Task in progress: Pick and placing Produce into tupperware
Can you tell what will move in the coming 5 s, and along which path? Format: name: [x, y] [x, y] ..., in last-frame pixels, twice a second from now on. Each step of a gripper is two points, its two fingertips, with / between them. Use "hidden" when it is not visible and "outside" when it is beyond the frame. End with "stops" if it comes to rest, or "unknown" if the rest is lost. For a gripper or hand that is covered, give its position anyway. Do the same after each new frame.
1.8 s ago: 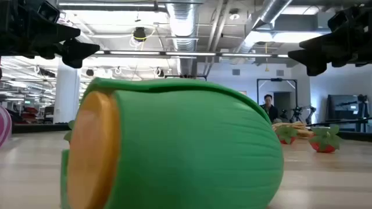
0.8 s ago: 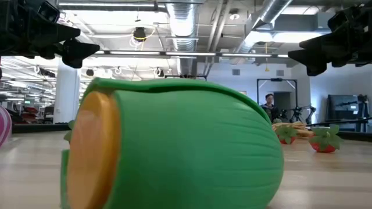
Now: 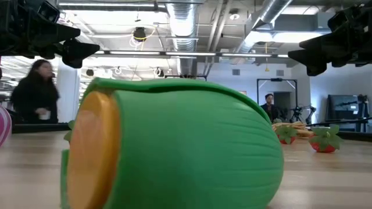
robot's left gripper: [99, 48]/[81, 35] [99, 48]/[81, 35] [102, 53]/[89, 40] [102, 64]/[101, 37] [102, 64]/[103, 43] [98, 67]/[103, 48] [102, 66]/[103, 43] [102, 66]/[101, 41] [103, 55]/[99, 26] [102, 47]/[102, 39] [102, 60]/[102, 52]
robot's right gripper: [300, 45]/[288, 56] [300, 45]/[288, 56] [300, 45]/[288, 56] [300, 45]/[288, 56] [298, 27]/[289, 52] [291, 37]/[286, 60] [290, 42]/[286, 64] outside/[286, 24] outside/[270, 8] outside/[256, 6] outside/[255, 1]

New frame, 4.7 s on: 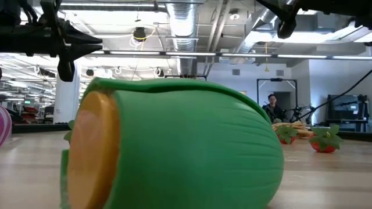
robot's left gripper: [102, 46]/[102, 42] [103, 63]/[102, 52] [108, 57]/[109, 53] [123, 66]/[123, 70] [122, 82]/[132, 82] [116, 98]/[130, 101] [125, 100]/[141, 101] [122, 112]/[138, 114] [119, 116]/[134, 119] [113, 127]/[129, 130] [120, 127]/[135, 129]
robot's right gripper: outside outside/[255, 6] outside/[254, 11] outside/[255, 16] outside/[257, 15] outside/[259, 16] stops

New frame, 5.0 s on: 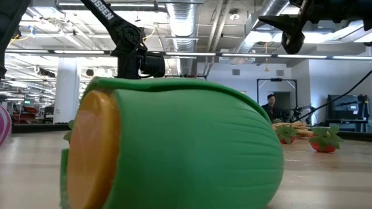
orange toy produce piece: hidden hidden hidden hidden hidden [151, 71] [174, 64] hidden hidden hidden hidden
robot's left gripper: [120, 127]/[135, 129] [121, 127]/[133, 129] [121, 128]/[133, 129] [120, 125]/[131, 126] [128, 96]/[139, 94] [152, 70]/[159, 61] [173, 77]/[180, 71] [172, 93]/[181, 90] [171, 100]/[178, 98] [170, 109]/[177, 108] [170, 109]/[176, 109]
robot's right gripper: outside/[259, 19] outside/[259, 19] outside/[259, 19] outside/[259, 19] outside/[259, 19] outside/[258, 21] outside/[256, 22] [255, 4]/[251, 30] [255, 1]/[250, 27] stops

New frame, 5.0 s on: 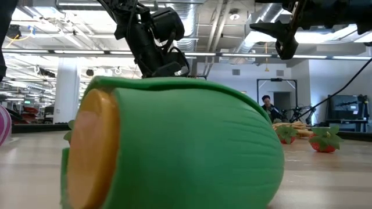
robot's left gripper: [170, 109]/[176, 109] [170, 116]/[176, 117] [169, 121]/[176, 122] [172, 121]/[179, 121] [172, 121]/[179, 121] [171, 122]/[178, 122] [176, 113]/[184, 113] [178, 84]/[183, 83] [153, 46]/[158, 43] [120, 48]/[127, 43] [111, 56]/[117, 53]
robot's right gripper: [255, 0]/[250, 27] [255, 0]/[250, 27] [255, 0]/[250, 27] [255, 0]/[250, 27] [255, 0]/[250, 27] [255, 0]/[250, 27] [255, 0]/[250, 27] outside/[251, 26] [259, 25]/[256, 49] [270, 76]/[270, 85] [268, 95]/[269, 101]

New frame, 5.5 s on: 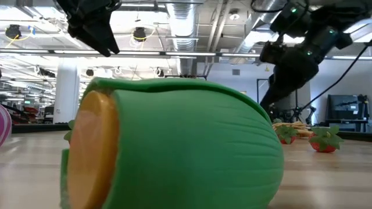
robot's right gripper: [262, 105]/[260, 107] [266, 119]/[260, 121] [265, 126]/[260, 128] [260, 129]/[256, 131] [260, 134]/[256, 136] [260, 135]/[258, 136] [259, 133]/[257, 135] [244, 115]/[243, 118] [227, 92]/[226, 96] [207, 88]/[208, 92] [196, 104]/[198, 108]

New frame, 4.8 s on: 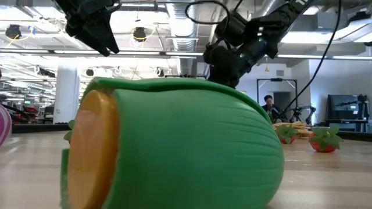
robot's left gripper: [109, 55]/[118, 52] [109, 55]/[118, 52] [109, 55]/[118, 52] [108, 54]/[117, 50] [106, 52]/[106, 47] [78, 82]/[72, 76] [86, 80]/[82, 74] [87, 102]/[68, 99] [94, 126]/[73, 128] [95, 137]/[83, 139] [101, 137]/[93, 138]
robot's right gripper: [198, 97]/[200, 101] [197, 109]/[199, 113] [196, 108]/[200, 113] [201, 94]/[204, 102] [236, 48]/[233, 61] [263, 28]/[258, 40] [290, 23]/[287, 35] [296, 30]/[293, 43] [295, 27]/[293, 40] stops

